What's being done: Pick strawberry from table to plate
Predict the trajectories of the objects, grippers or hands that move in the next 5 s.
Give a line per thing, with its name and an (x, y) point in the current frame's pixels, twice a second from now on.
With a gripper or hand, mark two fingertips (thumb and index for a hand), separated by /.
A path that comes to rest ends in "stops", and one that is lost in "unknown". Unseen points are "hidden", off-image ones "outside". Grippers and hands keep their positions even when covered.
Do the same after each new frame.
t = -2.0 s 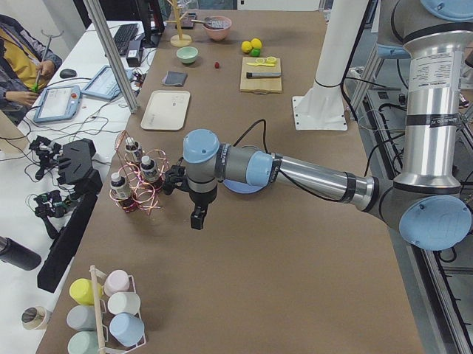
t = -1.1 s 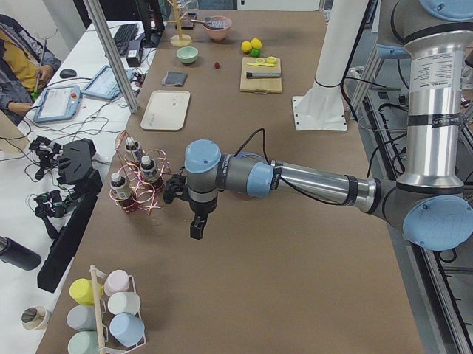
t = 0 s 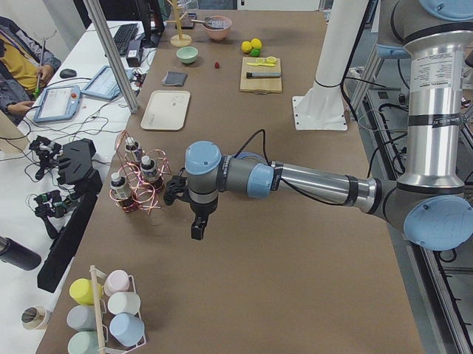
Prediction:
blue plate: (245, 173) (245, 173) (245, 173) (245, 173) (245, 173) (245, 173) (244, 172) (240, 157) (238, 140) (237, 122) (237, 107)
robot's left gripper: (200, 237)/(209, 213) (200, 237)/(209, 213) (203, 227)/(209, 205) (218, 208)/(221, 188) (234, 202)/(236, 185) (239, 199)/(241, 185) (241, 192)/(241, 191) (240, 180)/(240, 179) (232, 147)/(232, 146) (233, 125)/(233, 124) (241, 122)/(241, 121)
robot's right gripper: (243, 3)/outside (243, 3)/outside (243, 5)/outside (239, 9)/(236, 3) (236, 12)/(234, 6) (236, 13)/(235, 7) (236, 13)/(234, 7) (230, 16)/(229, 11) (225, 32)/(223, 26) (221, 51)/(219, 44) (218, 64)/(217, 58)

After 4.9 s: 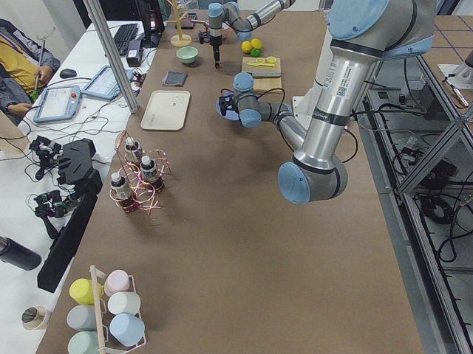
red strawberry: (217, 65) (217, 65) (215, 63) (223, 73) (234, 91) (243, 109) (243, 114) stops
human hand on the left: (31, 105)/(31, 109) (31, 105)/(31, 109) (31, 105)/(31, 109) (31, 105)/(31, 109) (31, 105)/(31, 109) (31, 105)/(31, 109) (30, 104)/(30, 107) (20, 77)/(21, 78) (10, 51)/(11, 49) (4, 32)/(5, 28) (11, 38)/(8, 32)
robot's left gripper: (241, 122)/(241, 121) (244, 124)/(244, 123) (245, 125)/(244, 112) (229, 138)/(229, 122) (210, 159)/(214, 142) (209, 165)/(213, 148) (210, 165)/(214, 148) (206, 162)/(210, 145) (194, 174)/(201, 156) (194, 195)/(201, 174) (203, 203)/(208, 180)
robot's right gripper: (218, 64)/(217, 57) (219, 65)/(218, 61) (217, 63)/(217, 61) (220, 66)/(220, 64) (238, 92)/(238, 89) (246, 110)/(246, 106) (245, 112)/(245, 107) (232, 87)/(233, 80) (218, 42)/(219, 35) (224, 11)/(225, 4) outside

